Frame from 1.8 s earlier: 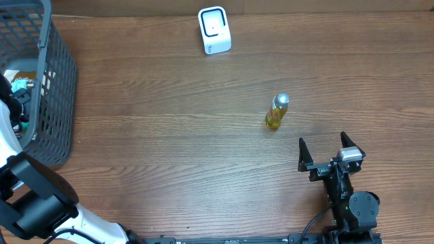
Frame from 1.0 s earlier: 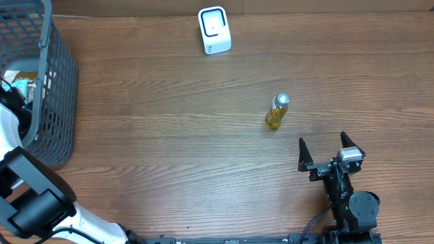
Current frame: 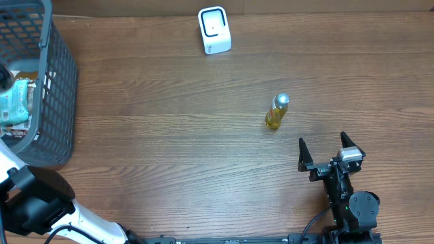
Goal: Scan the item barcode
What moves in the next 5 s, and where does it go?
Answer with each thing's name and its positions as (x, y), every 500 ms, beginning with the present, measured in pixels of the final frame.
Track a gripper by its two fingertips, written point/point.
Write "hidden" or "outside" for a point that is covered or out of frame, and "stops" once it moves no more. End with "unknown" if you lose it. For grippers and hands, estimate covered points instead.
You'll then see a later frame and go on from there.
green and white container: (2, 77) (2, 22) (100, 25) (175, 53) (197, 87) (211, 104) (219, 108) (227, 113) (229, 114) (231, 118) (232, 119)
robot's left gripper: outside/(2, 70) outside (86, 28)/(101, 11) (155, 56)/(179, 46) (189, 93)/(210, 86) (204, 105)/(223, 100) (210, 108)/(229, 104) (217, 110)/(236, 106) (216, 114)/(236, 111) (220, 117)/(239, 115) (215, 119)/(246, 119)

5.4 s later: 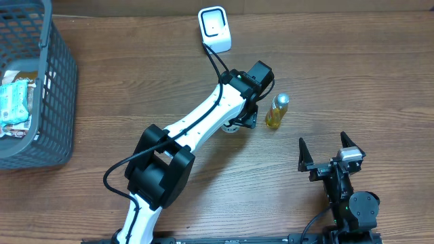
robot's left gripper: (219, 116)/(244, 121) (223, 118)/(243, 121) (225, 120)/(245, 124) (223, 123)/(254, 130) (213, 93)/(246, 100) (167, 48)/(204, 54) (105, 33)/(143, 38) (55, 41)/(95, 40) (19, 60)/(60, 50) (14, 70)/(54, 55) (19, 69)/(58, 53)

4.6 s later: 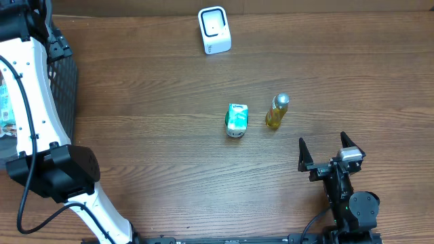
robot's left gripper: (15, 69)/(55, 54) (19, 68)/(58, 53) (19, 68)/(59, 53) (13, 71)/(53, 55) (13, 71)/(53, 56) (12, 71)/(50, 54) (2, 78)/(40, 58) (3, 78)/(40, 58) (3, 77)/(41, 58) (5, 78)/(43, 61) (8, 82)/(45, 65)

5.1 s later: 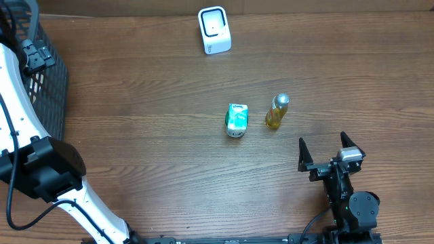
gray plastic basket: (29, 83) (29, 83) (29, 83) (29, 83) (29, 83) (27, 83) (21, 83) (22, 83) (29, 82) (36, 81) (39, 80)
robot's left gripper: (8, 82)/(45, 65) (8, 82)/(45, 65) (8, 82)/(45, 65) (9, 82)/(45, 65) (9, 82)/(45, 65) outside/(35, 66) outside/(28, 68) (22, 70)/(32, 66) (35, 60)/(42, 58) (63, 49)/(67, 49) (52, 49)/(76, 48)

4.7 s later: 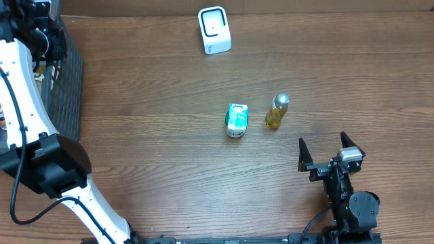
robot's left gripper: (62, 50)/(67, 49) (45, 52)/(81, 49) (17, 41)/(58, 36) outside/(34, 37) outside/(32, 37) (12, 75)/(51, 56) (24, 84)/(58, 69) (42, 93)/(60, 85) (29, 93)/(50, 84) (19, 70)/(58, 56) outside/(21, 36)

